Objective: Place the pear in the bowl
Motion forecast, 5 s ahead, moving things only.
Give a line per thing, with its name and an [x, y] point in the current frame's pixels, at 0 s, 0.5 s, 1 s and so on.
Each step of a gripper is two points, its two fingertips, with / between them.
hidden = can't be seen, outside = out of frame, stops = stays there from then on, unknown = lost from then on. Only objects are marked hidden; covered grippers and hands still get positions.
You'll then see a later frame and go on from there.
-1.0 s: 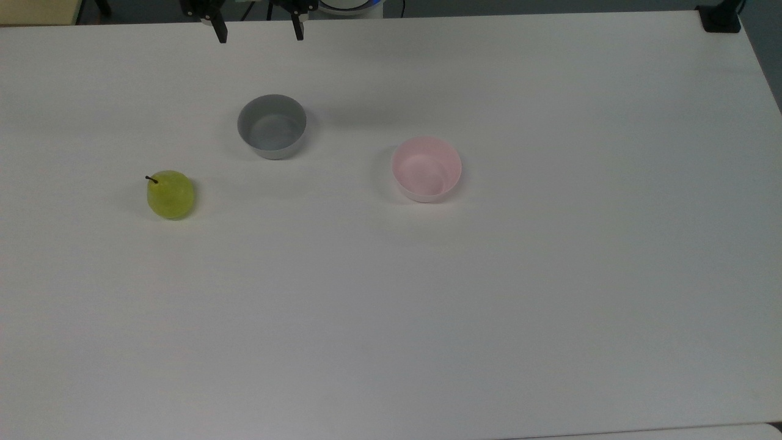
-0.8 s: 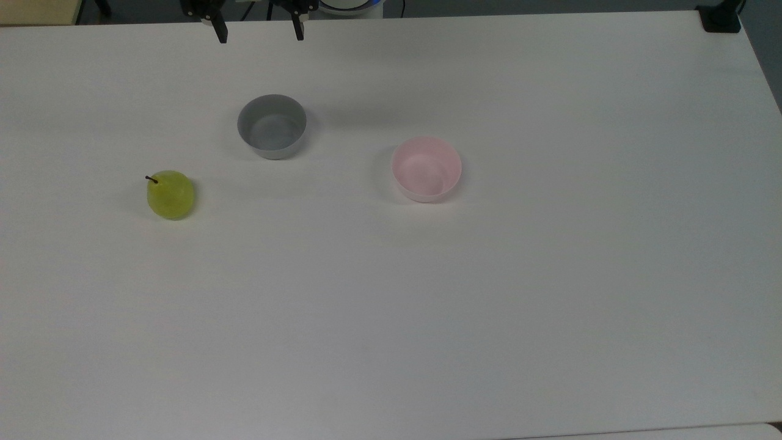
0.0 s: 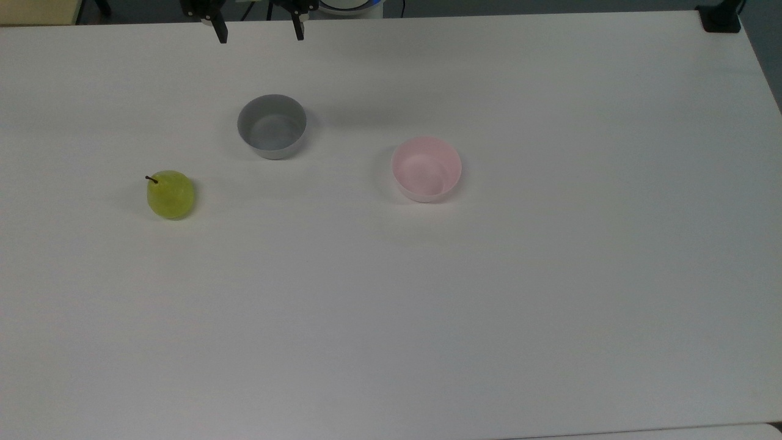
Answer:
green pear: [171, 196] [171, 196] [171, 196] [171, 196] [171, 196] [171, 196] [170, 191] [180, 158] [215, 106] [294, 74] [375, 75]
black robot gripper: [224, 42]/[301, 39] [189, 44]/[266, 28] [121, 49]/[199, 41] [107, 111]/[179, 108] [116, 154]/[181, 158] [130, 183]/[189, 188] [144, 187]/[186, 191] [153, 156]/[197, 159] [187, 104]/[235, 104] [267, 74]/[316, 69] [351, 78]/[397, 69]

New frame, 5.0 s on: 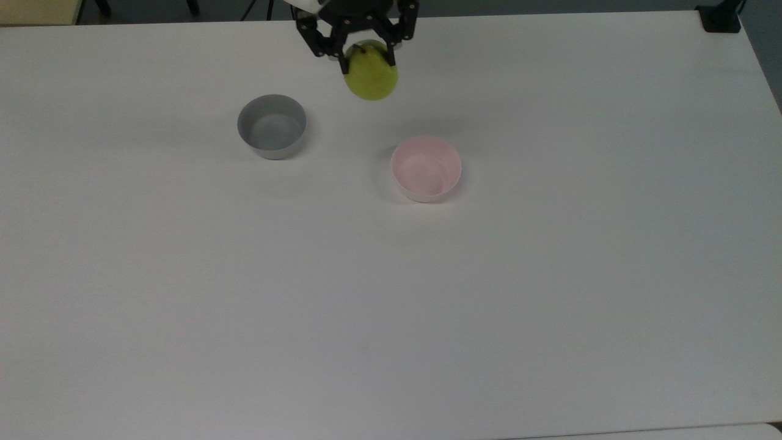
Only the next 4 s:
green pear: [370, 71] [420, 119] [432, 157] [428, 167] stops
black robot gripper: [346, 73]/[392, 65] [399, 122]/[440, 114] [412, 161]/[450, 152] [408, 169]/[448, 160] [397, 172]/[453, 161] [367, 137]/[430, 129] [323, 89]/[392, 89] [270, 45]/[342, 52] [242, 22]/[315, 33]

